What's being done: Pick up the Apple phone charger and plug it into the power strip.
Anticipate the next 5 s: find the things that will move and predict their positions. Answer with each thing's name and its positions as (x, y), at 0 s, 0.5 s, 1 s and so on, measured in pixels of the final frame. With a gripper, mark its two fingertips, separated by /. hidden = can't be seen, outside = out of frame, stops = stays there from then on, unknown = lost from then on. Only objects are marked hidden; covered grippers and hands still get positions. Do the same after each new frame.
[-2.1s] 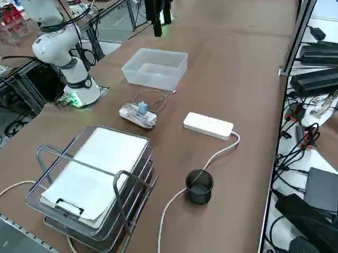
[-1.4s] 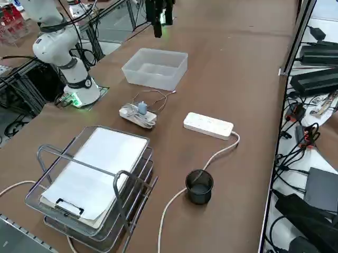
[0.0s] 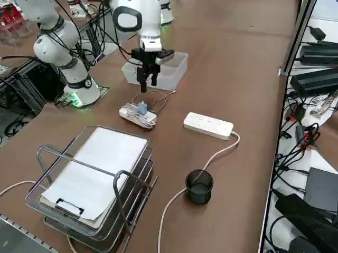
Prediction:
light blue phone charger: (143, 108) (143, 108) (143, 108) (143, 108) (143, 107) (145, 106) (151, 101) (163, 92) (173, 90) (183, 94) (192, 98)
gripper: (144, 93)/(154, 87) (141, 103)/(151, 96) (139, 108)/(149, 101) (138, 111)/(147, 106) (141, 111)/(145, 109) (142, 110)/(147, 107) (142, 107)/(147, 105) (156, 97)/(161, 94) (179, 87)/(183, 84) (195, 90)/(199, 86) (193, 101)/(196, 97)

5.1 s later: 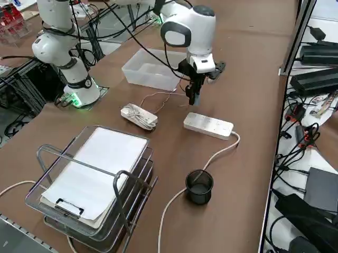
light blue phone charger: (195, 99) (194, 105) (193, 107) (193, 109) (193, 110) (193, 111) stops
gripper: (192, 103)/(196, 99) (191, 108)/(195, 104) (191, 111)/(194, 106) (191, 113)/(194, 109) (191, 114)/(194, 109) (191, 114)/(194, 110) (190, 115)/(193, 110) stops

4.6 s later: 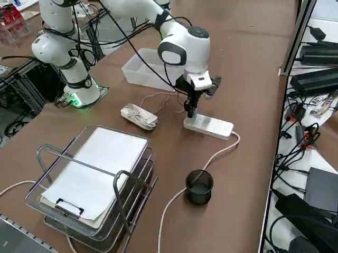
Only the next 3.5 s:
gripper: (191, 116)/(194, 111) (191, 117)/(194, 112) (190, 118)/(194, 112) (190, 121)/(198, 108) (192, 110)/(200, 98) (193, 90)/(201, 78) (186, 62)/(194, 50) (177, 49)/(186, 38)

